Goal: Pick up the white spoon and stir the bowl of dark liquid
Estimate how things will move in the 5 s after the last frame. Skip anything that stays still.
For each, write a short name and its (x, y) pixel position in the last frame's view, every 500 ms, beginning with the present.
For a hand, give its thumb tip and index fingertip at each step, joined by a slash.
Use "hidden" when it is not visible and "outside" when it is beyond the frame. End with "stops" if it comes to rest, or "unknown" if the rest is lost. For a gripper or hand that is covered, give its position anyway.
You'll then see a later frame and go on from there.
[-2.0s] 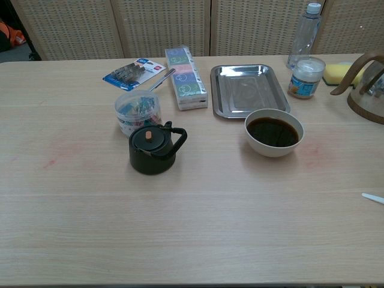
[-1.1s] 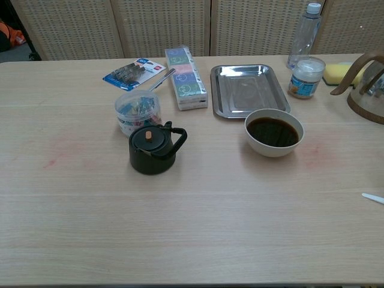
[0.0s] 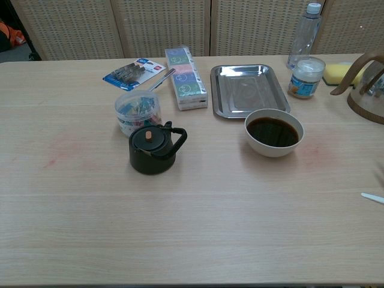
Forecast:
five-fingered robot hand: outside outside (383, 187)/(376, 144) (383, 188)/(376, 156) (381, 188)/(372, 164) (377, 188)/(371, 172) (374, 193)/(368, 179) (372, 197)/(366, 184) (372, 199)/(366, 187) (372, 197)/(367, 189) (374, 196)/(370, 189)

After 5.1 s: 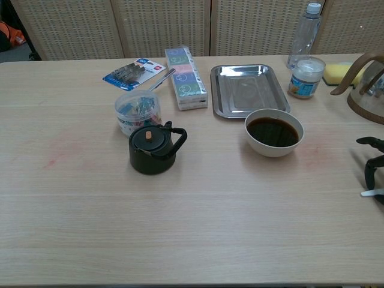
white plastic spoon: (377, 192) (373, 152) (340, 102) (289, 92) (268, 102) (265, 115) (261, 121) (270, 118) (277, 120) (276, 116) (281, 113)
white bowl of dark liquid: (274, 133) (274, 133) (274, 133) (274, 133) (274, 133) (274, 133) (274, 133) (277, 133) (282, 133) stops
five-fingered robot hand: (375, 196)/(371, 188) (364, 157)/(359, 149) (320, 95)/(316, 86) (275, 79)/(272, 72) (253, 86)/(251, 80) (249, 100)/(247, 94) (248, 108)/(245, 102) (261, 103)/(259, 98) (269, 106)/(267, 100) (268, 102)/(266, 96) (271, 98)/(269, 92)

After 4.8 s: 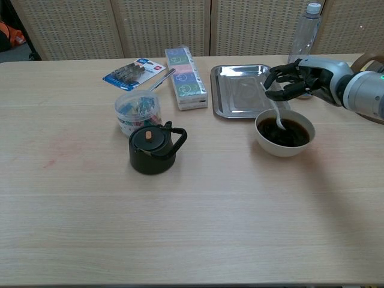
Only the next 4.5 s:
white plastic spoon: (275, 109) (289, 121) (268, 118) (288, 112) (278, 118) (285, 117) (287, 122) (287, 120) (283, 124) (272, 138)
five-fingered robot hand: (267, 94)/(265, 88) (278, 104)/(275, 98) (259, 104)/(257, 99) (280, 96)/(278, 90) (271, 104)/(268, 98) (281, 103)/(279, 97) (283, 109)/(280, 103) (283, 107)/(281, 101) (289, 105)/(285, 85) (288, 113)/(281, 73)

